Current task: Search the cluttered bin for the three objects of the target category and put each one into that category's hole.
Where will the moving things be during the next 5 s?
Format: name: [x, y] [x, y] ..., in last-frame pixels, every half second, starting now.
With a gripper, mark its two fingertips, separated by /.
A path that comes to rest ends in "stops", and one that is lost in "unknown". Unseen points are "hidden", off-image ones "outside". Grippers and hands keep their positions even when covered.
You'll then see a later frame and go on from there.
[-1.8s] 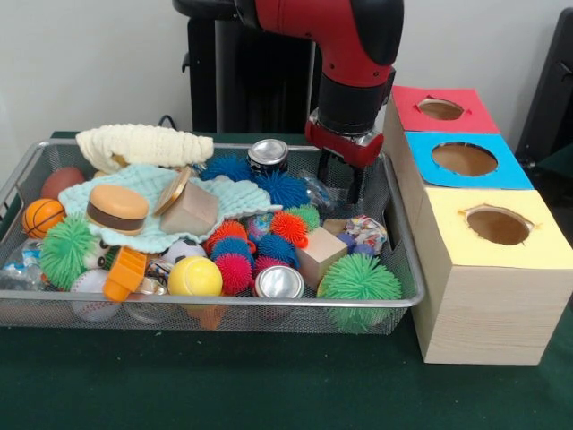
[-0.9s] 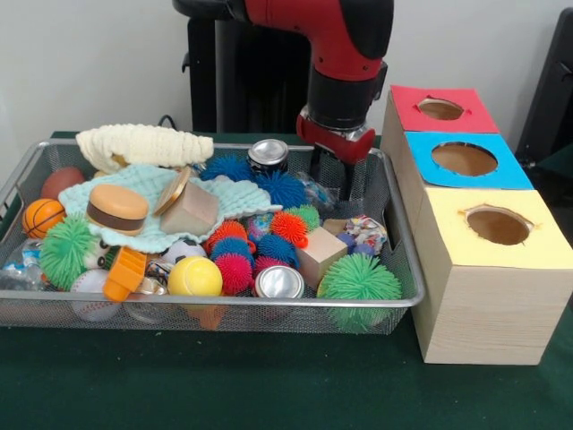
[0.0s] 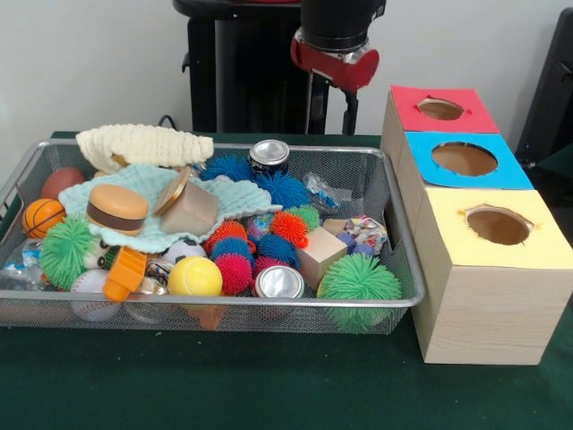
gripper: [339, 130]/[315, 118] [322, 150]/[300, 138] [310, 170]/[290, 157] [293, 172]/[293, 172] [277, 181]/[277, 181] [292, 163]/[292, 163] [300, 150]/[295, 147] [312, 156]/[289, 144] [309, 172]/[287, 160] [310, 210]/[288, 198] [305, 227]/[305, 227]

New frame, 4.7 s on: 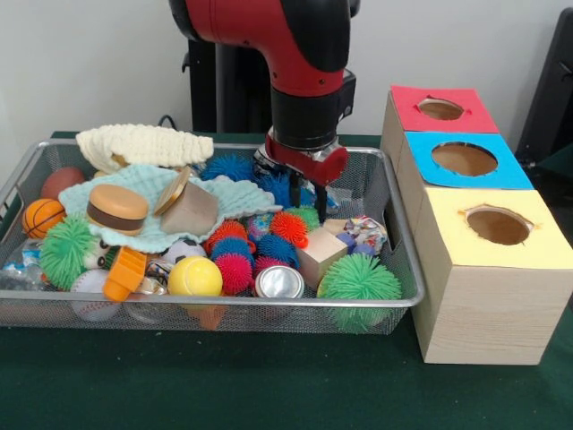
crumpled clear plastic bottle: [321, 194] [321, 194] [321, 194] [320, 194] [320, 194] [321, 193] [321, 194] [322, 194] [342, 190] [348, 188] [343, 193]
gripper: [311, 220]/[295, 211] [303, 229]/[303, 229] [302, 228]/[302, 228] [323, 231]/[299, 221] [327, 225]/[302, 215] [330, 187]/[306, 179] [333, 175]/[308, 167] [334, 184]/[310, 176] [338, 191]/[315, 185] [339, 191]/[315, 186] [316, 186]/[316, 186]

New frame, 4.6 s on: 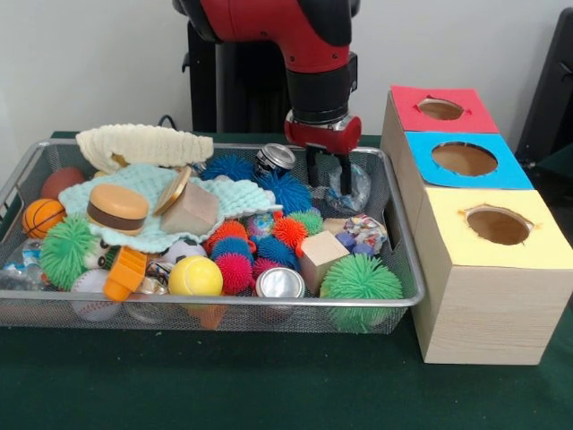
crushed black soda can: [274, 161] [274, 161] [273, 161] [275, 162] [281, 165] [281, 165] [291, 167] [313, 183] stops
crumpled clear plastic bottle: [348, 188] [342, 195] [333, 200] [330, 201] [350, 205] stops
gripper: [337, 191]/[314, 186] [315, 184]/[315, 184] [309, 184]/[309, 184] [311, 187]/[311, 187] [340, 192]/[316, 190] [339, 192]/[315, 190] [339, 172]/[315, 170] [339, 132]/[315, 128] [364, 120]/[340, 117] [380, 110]/[355, 108] [374, 114]/[349, 111]

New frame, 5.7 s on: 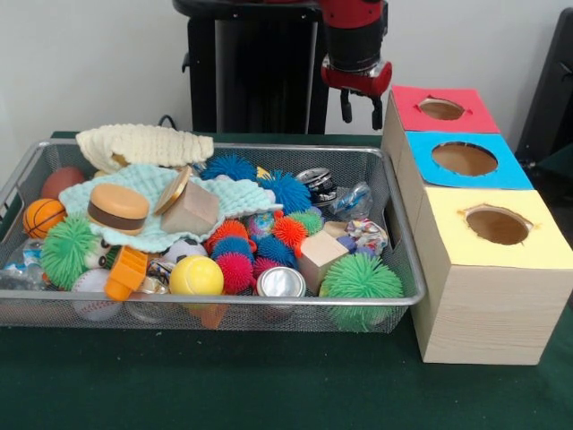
gripper: [369, 126]/[347, 122] [371, 133]/[349, 128] [378, 105]/[356, 100] [376, 85]/[355, 80] [366, 93]/[345, 87] [361, 99]/[341, 92] [359, 119]/[339, 111] [359, 145]/[338, 137] [360, 157]/[339, 149] [355, 153]/[333, 144] [350, 127]/[327, 117]

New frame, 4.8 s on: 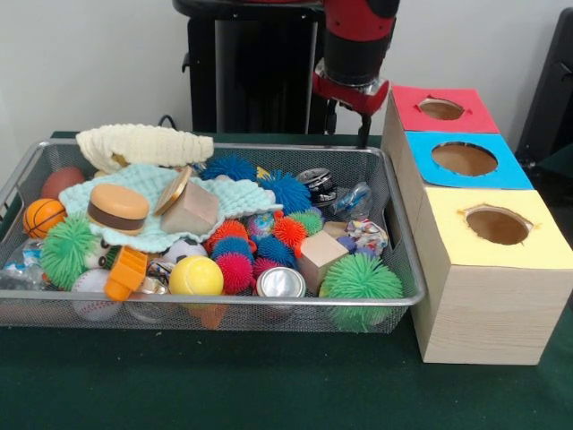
crumpled clear plastic bottle: [351, 202] [351, 202] [351, 202] [351, 202] [352, 202] [351, 201] [351, 201] [350, 200] [350, 200] [346, 198] [347, 191]
gripper: [352, 142]/[329, 133] [346, 103]/[322, 93] [327, 119]/[305, 108] [314, 164]/[292, 152] [318, 192]/[295, 180] [339, 214]/[314, 203] [337, 221]/[312, 211] [338, 203]/[314, 193] [344, 198]/[319, 191] [354, 205]/[328, 200] [355, 208]/[330, 203]

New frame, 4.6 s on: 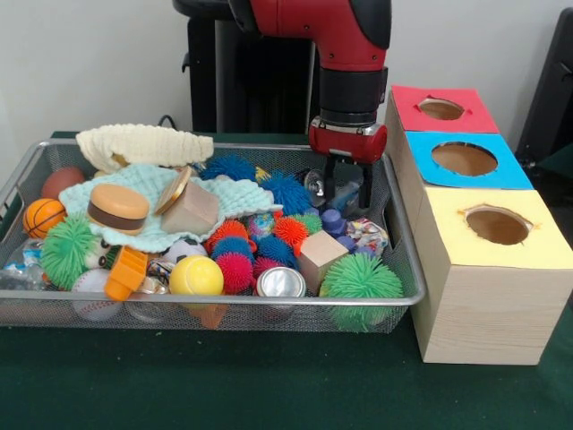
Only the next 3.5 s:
crumpled clear plastic bottle: [346, 197] [348, 190] [349, 190] [348, 190] [347, 190] [345, 187] [345, 179] [345, 168]
gripper: [354, 205]/[329, 200] [351, 210]/[335, 206] [350, 209]/[336, 206] [349, 210]/[336, 207] [348, 209]/[335, 206] [346, 207]/[333, 204] [346, 196]/[333, 193] [346, 187]/[332, 184]

